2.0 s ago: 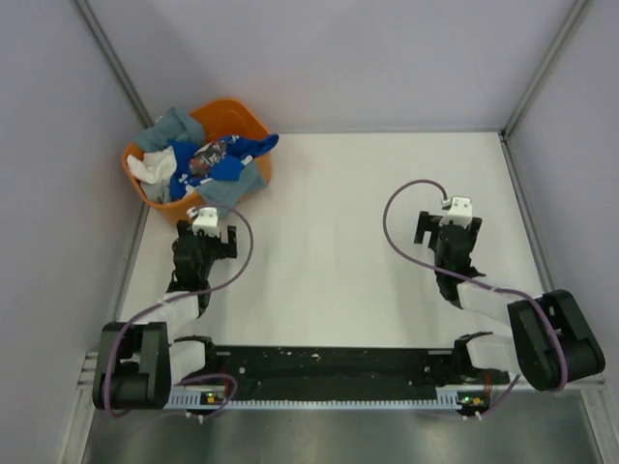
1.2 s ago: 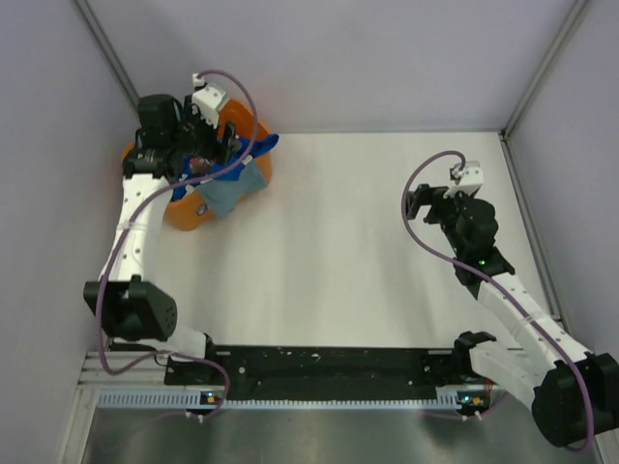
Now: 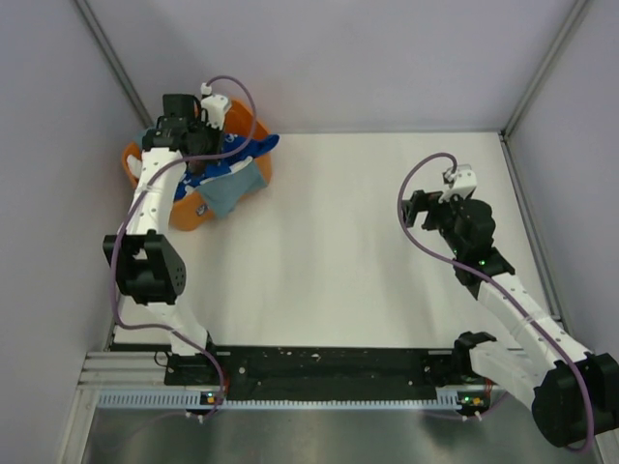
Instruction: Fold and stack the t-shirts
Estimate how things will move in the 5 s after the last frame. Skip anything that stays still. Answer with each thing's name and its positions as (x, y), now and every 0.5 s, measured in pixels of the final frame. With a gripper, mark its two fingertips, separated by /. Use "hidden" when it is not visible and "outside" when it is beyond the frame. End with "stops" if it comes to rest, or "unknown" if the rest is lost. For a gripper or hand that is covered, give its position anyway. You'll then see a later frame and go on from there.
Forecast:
blue printed t-shirt: (217, 161) (216, 150) (238, 175) (259, 198) (361, 202) (392, 230) (396, 231) (397, 228) (395, 216) (361, 242) (346, 253)
robot's left gripper: (221, 156)/(221, 156) (183, 88)/(183, 88) (202, 98)/(202, 98) (205, 102)/(229, 121) (253, 143)/(275, 170) (330, 245)/(331, 272) (331, 269)/(330, 295) (325, 268)/(325, 268) (329, 160)/(329, 160) (354, 146)/(354, 146) (342, 140)/(355, 164)
robot's right gripper: (402, 200)/(436, 196) (315, 154)/(342, 124) (213, 167)/(224, 132) (242, 151)/(242, 150) (387, 120)/(387, 120) (447, 183)/(447, 184) (445, 190)/(446, 190) (446, 190)/(447, 190) (424, 184)/(425, 184) (322, 263)/(322, 263) (297, 289)/(304, 254)

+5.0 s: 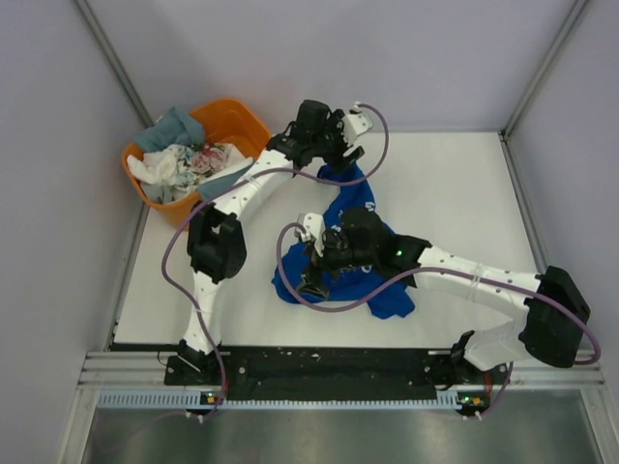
blue printed t-shirt: (346, 253) (346, 253) (346, 253) (346, 253) (347, 251) (350, 239) (356, 223) (378, 163) (396, 164) (411, 232) (388, 228)
robot's left gripper: (343, 140)/(355, 163) (336, 135)/(351, 163) (310, 165)/(322, 198) (293, 234)/(289, 268) (292, 261)/(288, 292) (291, 266)/(286, 296) (302, 277)/(302, 277) (282, 150)/(282, 150) (260, 132)/(260, 132) (269, 174)/(269, 174) (300, 164)/(312, 188)
robot's right gripper: (296, 289)/(303, 254) (316, 284)/(327, 248) (334, 305)/(345, 276) (364, 280)/(383, 275) (389, 294)/(410, 295) (403, 272)/(403, 272) (408, 196)/(409, 196) (478, 112)/(478, 112) (535, 92)/(537, 92) (545, 95)/(547, 95) (407, 114)/(430, 105)

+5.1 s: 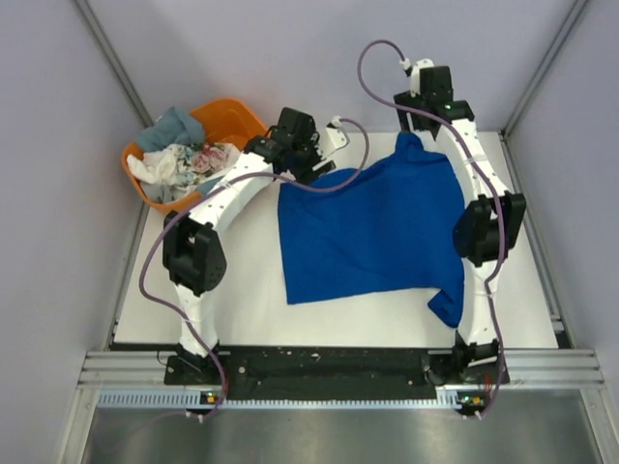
blue printed t-shirt: (382, 227) (386, 222) (388, 221) (385, 216) (380, 212) (379, 212) (379, 212) (383, 210) (387, 207) (373, 218) (370, 217)
robot's left gripper: (301, 153)/(314, 177) (314, 240)/(313, 266) (301, 272)/(301, 281) (284, 260)/(284, 260) (280, 257)/(280, 257) (278, 257)/(278, 257) (278, 258)/(278, 258) (280, 252)/(280, 252) (282, 202)/(282, 202) (270, 238)/(270, 238) (268, 237)/(268, 237)
robot's right gripper: (407, 125)/(435, 116) (443, 197)/(471, 199) (478, 259)/(495, 272) (459, 264)/(462, 265) (438, 263)/(461, 282) (424, 313)/(439, 328) (423, 314)/(439, 331) (453, 286)/(453, 286) (506, 208)/(507, 209) (414, 260)/(432, 264) (393, 259)/(410, 256)

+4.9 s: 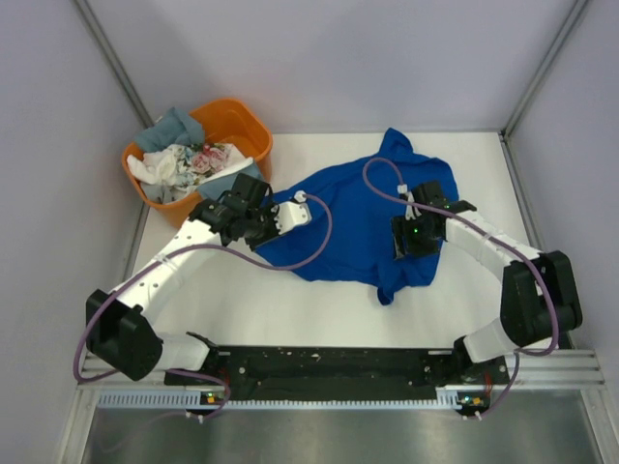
blue printed t-shirt: (370, 218) (365, 211) (391, 194) (448, 236) (412, 185) (462, 74) (403, 166) (383, 219) (387, 222) (386, 223) (380, 224)
robot's left gripper: (268, 237)/(268, 237) (268, 236)/(268, 236) (266, 188)/(266, 188) (258, 136)/(258, 136) (293, 84)/(293, 84) (291, 32)/(291, 32) (304, 165)/(304, 165) (290, 212)/(288, 235) (282, 278)/(277, 295) (281, 284)/(280, 290) (279, 281)/(279, 281)
robot's right gripper: (394, 258)/(413, 256) (404, 256)/(405, 256) (510, 160)/(511, 160) (611, 137)/(613, 138) (557, 54)/(558, 55) outside (478, 188)/(479, 187) (457, 227)/(458, 227) (456, 237)/(456, 237) stops

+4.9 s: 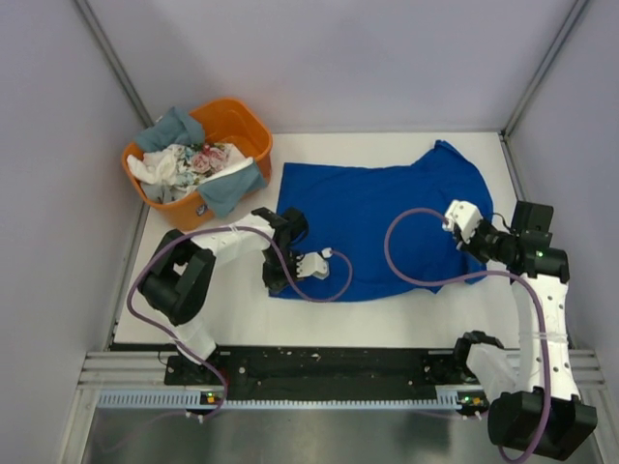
blue printed t-shirt: (379, 227) (384, 215) (385, 210) (383, 209) (383, 208) (383, 208) (383, 208) (382, 208) (376, 211) (373, 213) (371, 214)
robot's left gripper: (276, 292)/(276, 292) (282, 238)/(282, 238) (283, 214)/(283, 214) (279, 212)/(279, 212) (272, 211)/(279, 220) (283, 211)/(288, 226) (276, 240)/(278, 256) (278, 242)/(278, 242) (267, 246)/(267, 246) (265, 250)/(265, 250) (264, 251)/(264, 251)
robot's right gripper: (457, 239)/(457, 238) (464, 215)/(465, 215) (463, 210)/(463, 210) (466, 197)/(466, 197) (462, 195)/(466, 193) (475, 190)/(496, 195) (462, 254)/(473, 265) (470, 265)/(470, 266) (497, 264)/(497, 264) (457, 251)/(469, 259) (461, 273)/(461, 273)

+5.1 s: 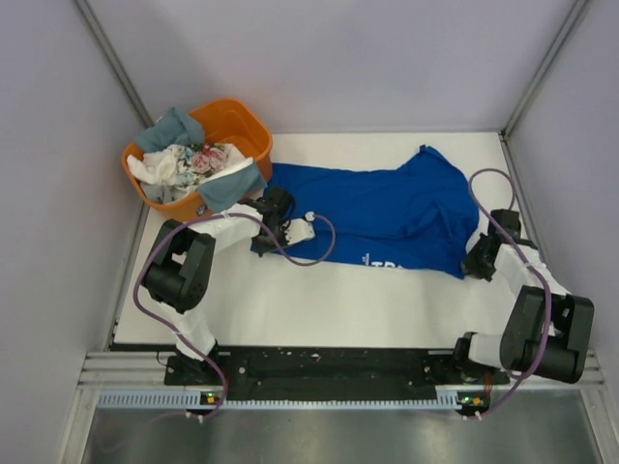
blue printed t-shirt: (370, 215) (367, 223) (369, 234) stops
robot's left gripper: (262, 250)/(262, 250) (258, 265)/(258, 265) (257, 286)/(257, 286) (281, 246)/(284, 259) (306, 227)/(311, 238) (288, 229)/(295, 239) (288, 228)/(295, 238) (288, 227)/(294, 237) (294, 223)/(301, 235) (374, 221)/(372, 240) (396, 225)/(392, 245)
robot's right gripper: (467, 272)/(467, 273) (480, 273)/(481, 273) (483, 277)/(487, 280) (490, 254)/(502, 265) (436, 218)/(453, 220) (403, 241)/(412, 237) (413, 236)/(413, 236) (398, 216)/(399, 216) (381, 223)/(400, 220) (430, 202)/(442, 203) (429, 210)/(431, 210)

